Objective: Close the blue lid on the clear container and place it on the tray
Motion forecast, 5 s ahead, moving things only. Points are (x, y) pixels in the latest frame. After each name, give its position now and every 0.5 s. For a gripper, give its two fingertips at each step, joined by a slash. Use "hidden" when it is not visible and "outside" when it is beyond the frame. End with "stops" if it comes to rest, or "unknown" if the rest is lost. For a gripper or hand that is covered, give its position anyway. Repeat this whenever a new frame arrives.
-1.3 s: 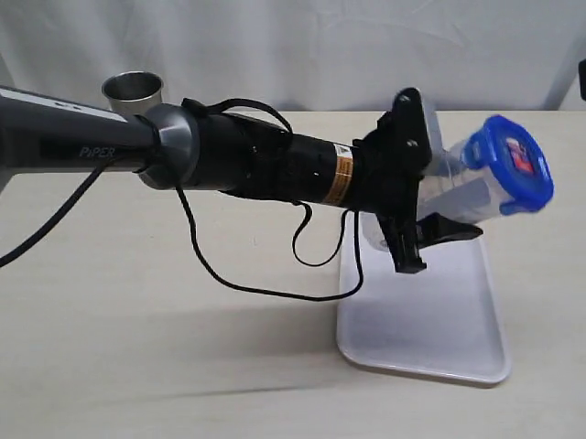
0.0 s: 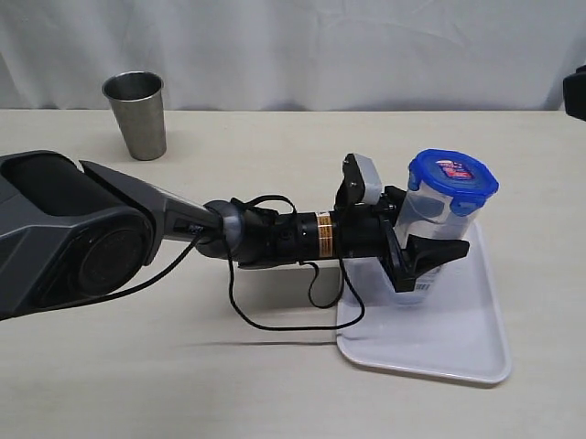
clear container with blue lid: (438, 222) (430, 223) stops
robot's left gripper: (450, 204)/(475, 246) (445, 202)/(475, 254) (431, 207)/(454, 265) (416, 207)/(428, 268) (358, 161)/(360, 172) (270, 62)/(272, 64) (168, 17)/(172, 19) outside outside stops
robot's right gripper: (559, 100)/(565, 96) (559, 100)/(565, 96) (559, 100)/(565, 96) (559, 100)/(565, 96) (559, 100)/(565, 96) (559, 100)/(565, 96) outside outside stops

